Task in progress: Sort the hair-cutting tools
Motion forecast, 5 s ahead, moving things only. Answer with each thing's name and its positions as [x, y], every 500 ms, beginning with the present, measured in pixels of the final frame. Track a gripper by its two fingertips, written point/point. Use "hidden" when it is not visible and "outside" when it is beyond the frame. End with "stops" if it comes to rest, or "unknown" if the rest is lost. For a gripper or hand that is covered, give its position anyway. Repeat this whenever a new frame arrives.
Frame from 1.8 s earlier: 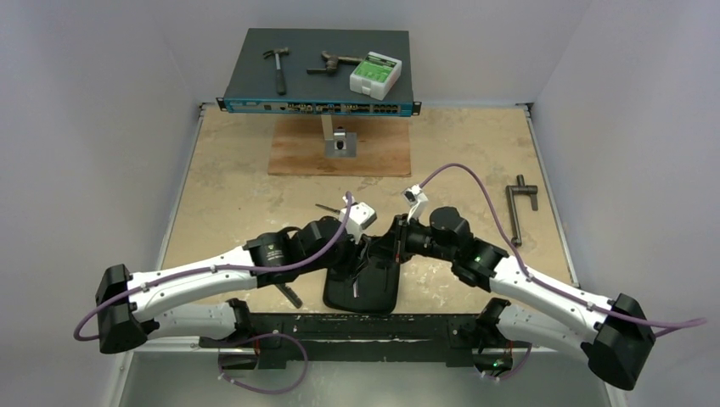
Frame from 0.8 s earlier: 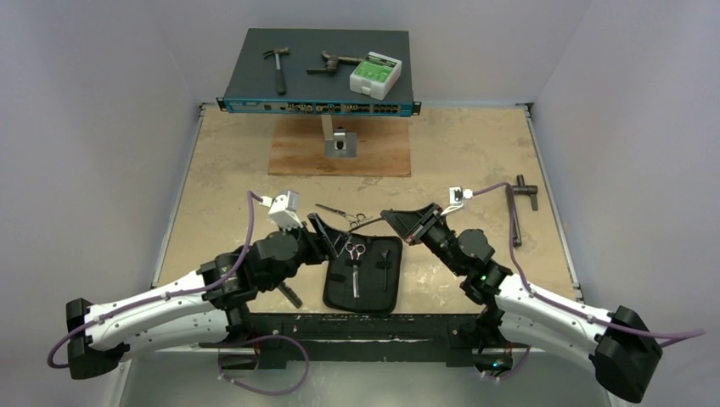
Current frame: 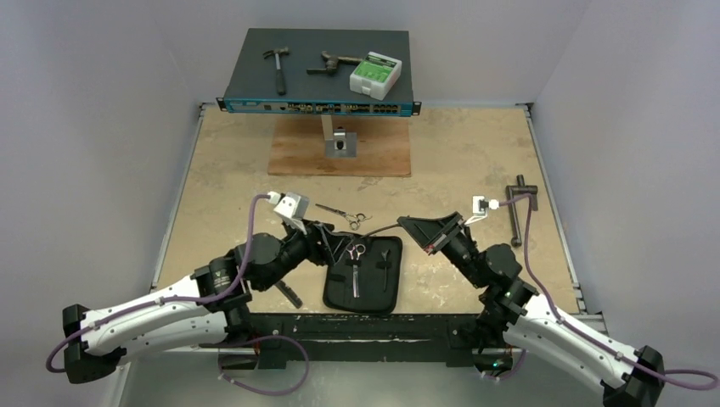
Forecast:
black hair clip: [384, 229] [382, 220] [381, 217] [380, 218] [380, 217] [379, 218] [374, 215] [371, 219] [368, 228] [366, 238] [366, 240]
robot's left gripper: [335, 225]/[352, 233] [358, 218]/[371, 227] [369, 218]/[376, 230] [378, 214]/[381, 222] [380, 213]/[380, 214] [379, 212]/[381, 214] [374, 211]/[374, 211] [353, 216]/[353, 216] [353, 228]/[353, 228] [360, 235]/[360, 235] [363, 233]/[364, 233]
robot's right gripper: [400, 218]/[400, 218] [402, 208]/[402, 208] [405, 206]/[404, 206] [403, 208]/[402, 208] [402, 207]/[401, 207] [399, 209]/[399, 209] [402, 213]/[395, 212] [391, 204]/[407, 193] [376, 241]/[394, 220] [368, 248]/[378, 231] [365, 247]/[369, 241]

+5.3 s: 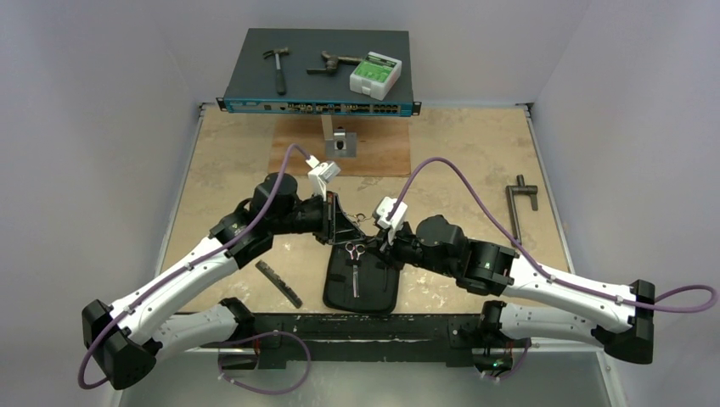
black zip case: [361, 273] [361, 273] [361, 273] [361, 273] [362, 273] [352, 270] [347, 269] stops
silver thinning shears: [356, 268] [356, 268] [356, 268] [356, 268] [355, 268] [340, 267] [332, 266] stops
black hair clip: [367, 241] [373, 244] [382, 249] [385, 258] [383, 260] [365, 259] hidden hidden hidden hidden hidden
robot's left gripper: [364, 233]/[364, 234] [331, 216]/[355, 219] [309, 259]/[334, 259] [322, 258]/[338, 259] [334, 257]/[334, 257] [318, 252]/[318, 252] [313, 253]/[313, 253] [316, 254]/[316, 254] stops
robot's right gripper: [366, 244]/[366, 244] [372, 245]/[372, 245] [389, 265]/[389, 265] [395, 271]/[395, 271] [391, 275]/[391, 275] [380, 283]/[380, 283] [368, 290]/[368, 290] [363, 297]/[363, 297] [363, 294]/[363, 294] [363, 290]/[364, 290] [359, 284]/[359, 284]

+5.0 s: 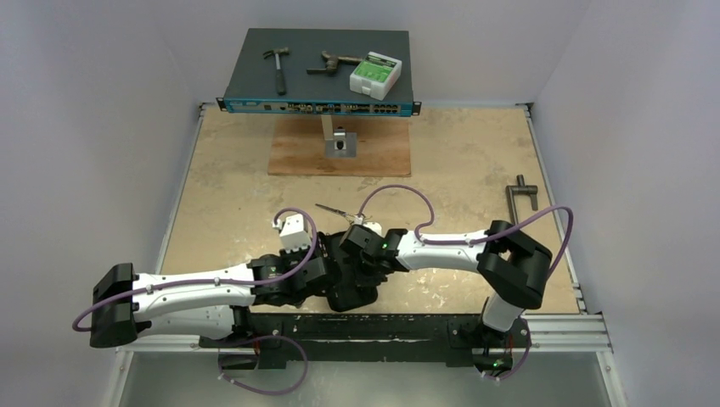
black zip case: [343, 272] [341, 273] [343, 273] [345, 273] [345, 273] [345, 274] [344, 275] [345, 275] [349, 275] [357, 273] [366, 271]
silver thinning shears: [330, 270] hidden [332, 271] [332, 271] [332, 271] [333, 272] [332, 273] [333, 273] [339, 272] [348, 269] [358, 265]
black hair clip: hidden hidden hidden [358, 266] hidden hidden hidden [358, 269] [363, 269] [373, 270] [382, 270]
black hair clip: hidden hidden hidden hidden hidden hidden hidden [362, 265] [368, 266] [378, 266] [388, 266]
robot's left gripper: [319, 257]/[319, 257] [321, 258]/[321, 258] [320, 258]/[320, 258] [319, 260]/[319, 260] [318, 261]/[318, 261] [319, 261]/[319, 261] [316, 263]/[316, 263] [308, 269]/[308, 269] [311, 270]/[311, 270] [323, 262]/[323, 262] [328, 249]/[352, 250]
robot's right gripper: [360, 285]/[360, 285] [355, 281]/[355, 281] [344, 277]/[358, 277] [354, 277]/[367, 275] [366, 294]/[375, 291] [365, 291]/[367, 291] [354, 286]/[378, 278] [374, 254]/[392, 253] [371, 257]/[378, 256] [388, 257]/[388, 257] [397, 260]/[405, 260]

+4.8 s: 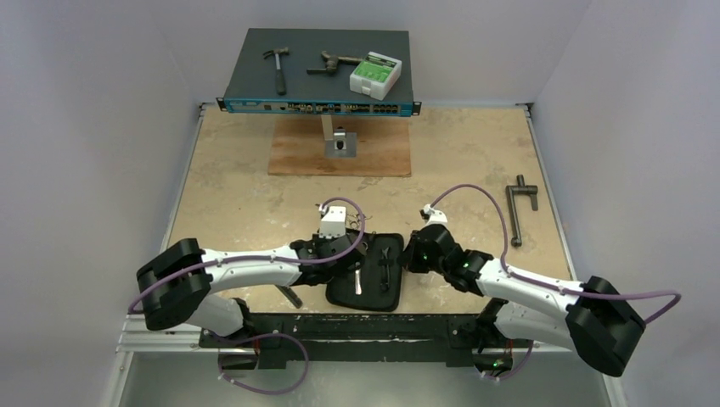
silver scissors: [344, 215] [344, 215] [344, 215] [344, 215] [341, 217] [337, 216] [323, 220] [314, 276] [316, 311] [323, 316] [325, 316]
robot's left gripper: [334, 253]/[339, 253] [322, 228]/[345, 223] [331, 218]/[347, 205] [333, 217]/[340, 208] [335, 214]/[336, 213] [330, 211]/[330, 211] [306, 201]/[306, 201] [319, 260]/[320, 260] [328, 300]/[328, 300] [335, 305]/[335, 305] [334, 305]/[334, 305]

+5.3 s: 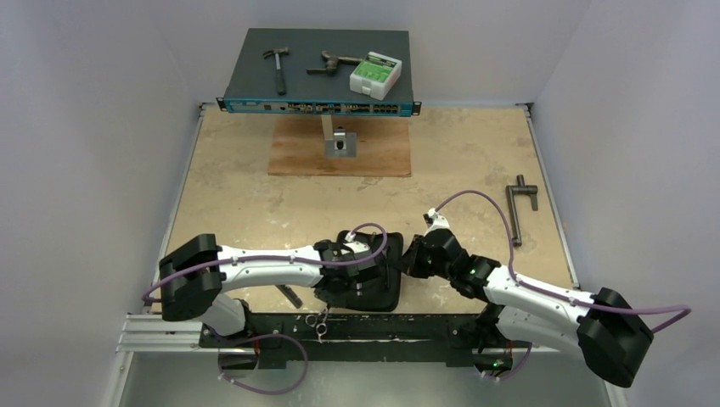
silver scissors: [324, 314] [324, 313] [330, 309] [338, 297] [341, 289] [341, 287] [341, 286] [342, 286] [342, 287] [343, 294] [342, 298]
robot's left gripper: [332, 302]/[332, 302] [330, 303]/[330, 303] [338, 299]/[338, 299] [342, 286]/[342, 286] [344, 275]/[345, 275] [336, 263]/[354, 266] [325, 249]/[341, 250] [331, 254]/[339, 255] [335, 255]/[345, 256] [338, 257]/[338, 257] [323, 270]/[323, 270]
robot's right gripper: [396, 264]/[396, 264] [397, 263]/[397, 263] [397, 263]/[397, 263] [397, 265]/[397, 265] [398, 265]/[398, 265] [400, 268]/[400, 268] [400, 267]/[400, 267] [400, 266]/[400, 266] [400, 266]/[400, 266] [399, 265]/[399, 265] [385, 251]/[401, 250]

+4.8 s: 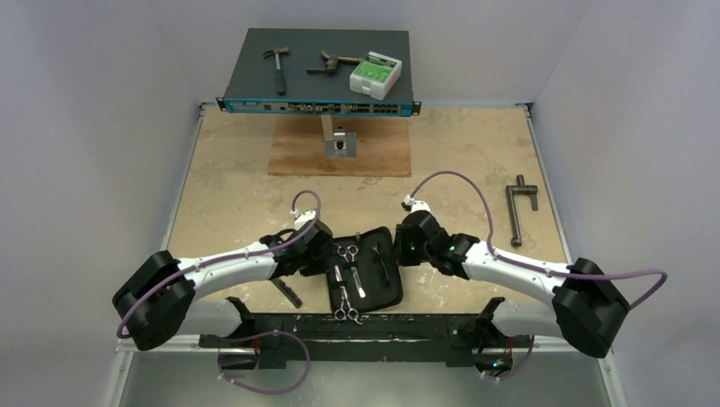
black zip case: [364, 271] [362, 267] [365, 262] [367, 257] [367, 257] [367, 257] [366, 257] [365, 257] stops
silver scissors: [343, 298] [343, 294] [346, 288] [349, 283] [349, 282] [349, 282] [348, 281] [348, 280] [348, 280] [348, 275] [348, 271]
silver thinning shears: [353, 269] [349, 265] [351, 260] [352, 256] stops
black hair clip: [382, 262] [377, 254] [379, 248] [381, 244] [381, 244] [381, 244] [381, 244] [380, 244] [379, 243] stops
robot's right gripper: [391, 255]/[393, 255] [390, 248]/[402, 246] [362, 292]/[368, 288] [356, 294]/[364, 290] [360, 291]/[365, 288] [360, 290]/[360, 290] [356, 288]/[356, 288] [353, 285]/[353, 285] [353, 283]/[353, 283] [353, 281]/[353, 281] [355, 269]/[355, 269]

